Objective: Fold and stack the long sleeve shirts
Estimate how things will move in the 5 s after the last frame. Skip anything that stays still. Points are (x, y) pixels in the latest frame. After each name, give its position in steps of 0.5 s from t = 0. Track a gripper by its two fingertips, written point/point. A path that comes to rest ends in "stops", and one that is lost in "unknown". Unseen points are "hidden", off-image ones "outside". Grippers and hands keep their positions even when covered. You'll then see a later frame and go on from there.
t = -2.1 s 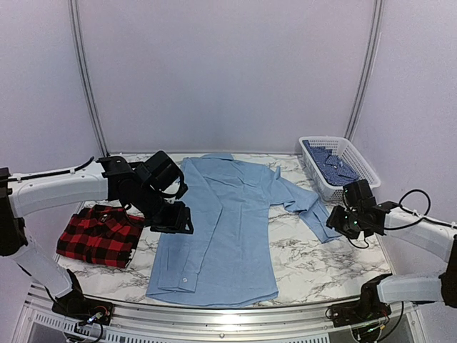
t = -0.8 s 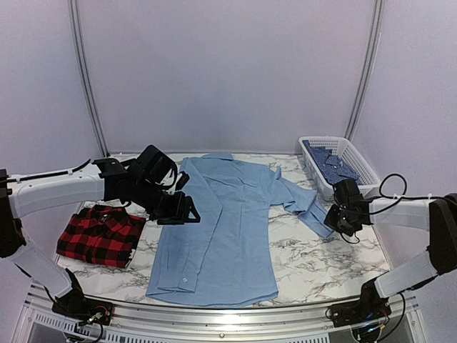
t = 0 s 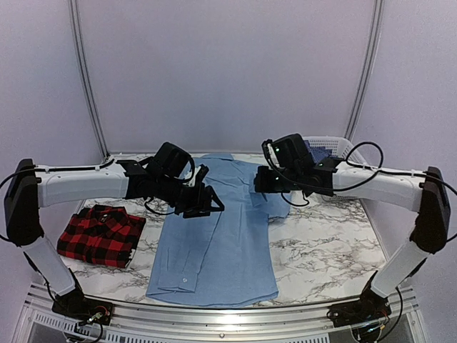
light blue long sleeve shirt: (220, 231) (219, 232) (218, 232) (218, 231) (218, 231) (218, 231) (217, 229) (216, 229) (216, 228) (213, 226) (204, 224)
robot's left gripper: (210, 213)/(223, 208) (213, 201)/(229, 197) (219, 199)/(236, 198) (225, 200)/(228, 200) (225, 198)/(225, 198) (210, 153)/(210, 153) (201, 131)/(201, 131) (204, 122)/(204, 122) (204, 119)/(204, 119) (194, 108)/(194, 108) (162, 104)/(162, 104)
robot's right gripper: (256, 181)/(256, 181) (228, 180)/(228, 180) (225, 184)/(225, 184) (222, 189)/(222, 189) (230, 183)/(242, 189) (268, 226)/(280, 227) (272, 274)/(280, 273) (275, 290)/(282, 290) (273, 290)/(276, 290) (260, 280)/(260, 280) (220, 273)/(220, 273)

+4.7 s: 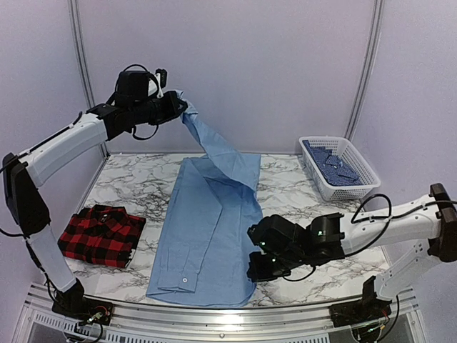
light blue long sleeve shirt: (211, 224) (201, 224) (200, 224) (199, 224) (199, 223) (199, 223) (199, 224) (200, 229) (201, 232) stops
robot's left gripper: (185, 105)/(185, 105) (153, 105)/(153, 105) (148, 108)/(148, 108) (145, 107)/(145, 107) (144, 106)/(144, 106) (149, 109)/(149, 109) (168, 110)/(168, 110) (184, 145)/(184, 145) (204, 214)/(204, 214) (203, 244)/(208, 248) (195, 247)/(205, 252)
robot's right gripper: (248, 274)/(248, 274) (211, 276)/(211, 276) (202, 276)/(202, 276) (198, 276)/(198, 276) (196, 276)/(196, 276) (189, 277)/(201, 274) (223, 218)/(236, 218) (241, 207)/(254, 208) (244, 209)/(257, 210) (243, 213)/(256, 214) (236, 229)/(249, 226)

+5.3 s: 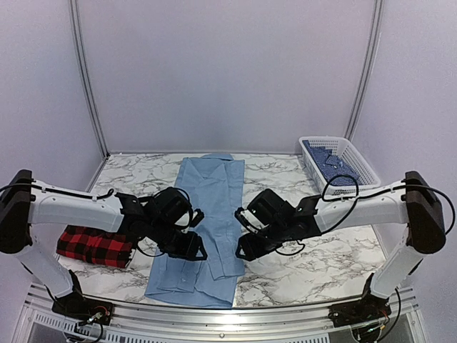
robot's left gripper: (195, 257)/(206, 258) (204, 272)/(215, 273) (213, 276)/(222, 277) (219, 273)/(219, 273) (216, 267)/(216, 267) (200, 280)/(200, 280) (198, 283)/(199, 283) (185, 255)/(195, 255) (157, 233)/(166, 231) (161, 228)/(170, 227) (179, 229)/(187, 227)
robot's right gripper: (237, 254)/(248, 250) (238, 267)/(249, 263) (236, 268)/(246, 265) (237, 268)/(243, 266) (235, 268)/(241, 266) (233, 262)/(241, 260) (233, 259)/(241, 257) (225, 220)/(231, 220) (205, 199)/(209, 200) (213, 193)/(216, 195) (224, 181)/(227, 183)

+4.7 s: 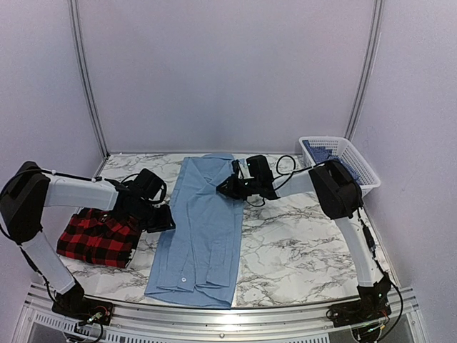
light blue long sleeve shirt: (201, 232) (210, 221) (210, 221) (211, 221) (215, 223) stops
robot's left gripper: (167, 228)/(175, 227) (182, 224)/(190, 222) (166, 238)/(174, 236) (163, 264)/(168, 263) (173, 276)/(178, 276) (164, 274)/(170, 273) (159, 280)/(167, 278) (168, 275)/(176, 272) (174, 273)/(182, 270) (177, 275)/(184, 272) (178, 277)/(183, 274)
robot's right gripper: (219, 189)/(222, 190) (226, 177)/(229, 179) (225, 167)/(231, 170) (218, 243)/(223, 244) (239, 274)/(244, 275) (252, 281)/(257, 282) (256, 275)/(264, 277) (250, 267)/(259, 270) (246, 265)/(253, 269) stops

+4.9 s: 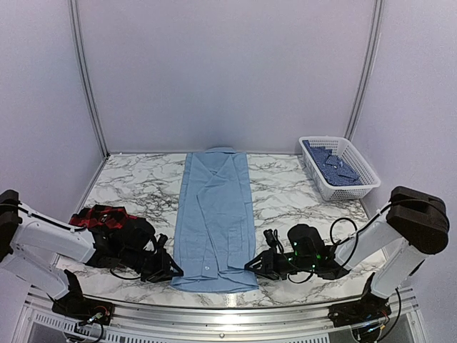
light blue long sleeve shirt: (216, 224) (216, 224) (216, 217) (216, 204) (216, 195) (217, 193) stops
robot's left gripper: (178, 276)/(183, 274) (181, 276)/(182, 275) (187, 261)/(187, 261) (188, 224)/(188, 224) (190, 199)/(190, 199) (193, 196)/(193, 196) (195, 194)/(195, 194) (193, 194)/(197, 190) (175, 182)/(187, 170) (192, 191)/(196, 187) (189, 193)/(192, 191)
robot's right gripper: (245, 267)/(250, 269) (248, 269)/(250, 270) (246, 262)/(246, 262) (244, 222)/(244, 222) (241, 195)/(241, 195) (242, 193)/(242, 193) (244, 192)/(244, 192) (243, 190)/(245, 193) (246, 173)/(256, 179) (234, 179)/(239, 181) (240, 192)/(244, 194)

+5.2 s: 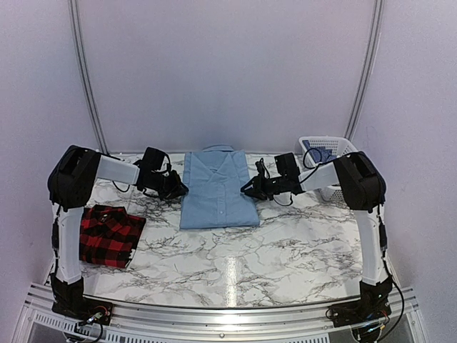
robot's left gripper: (185, 192)/(187, 190) (179, 187)/(183, 184) (180, 213)/(186, 209) (190, 220)/(195, 217) (185, 231)/(189, 228) (174, 229)/(179, 225) (172, 231)/(178, 228) (171, 233)/(178, 229) (172, 232)/(179, 228) (172, 232)/(179, 228) (175, 232)/(184, 227)
robot's right gripper: (242, 190)/(246, 193) (237, 177)/(241, 179) (217, 207)/(221, 210) (224, 209)/(228, 212) (248, 221)/(251, 224) (257, 220)/(262, 223) (260, 218)/(264, 220) (257, 216)/(259, 217) (252, 221)/(254, 222) (259, 225)/(262, 227) (259, 224)/(264, 226)

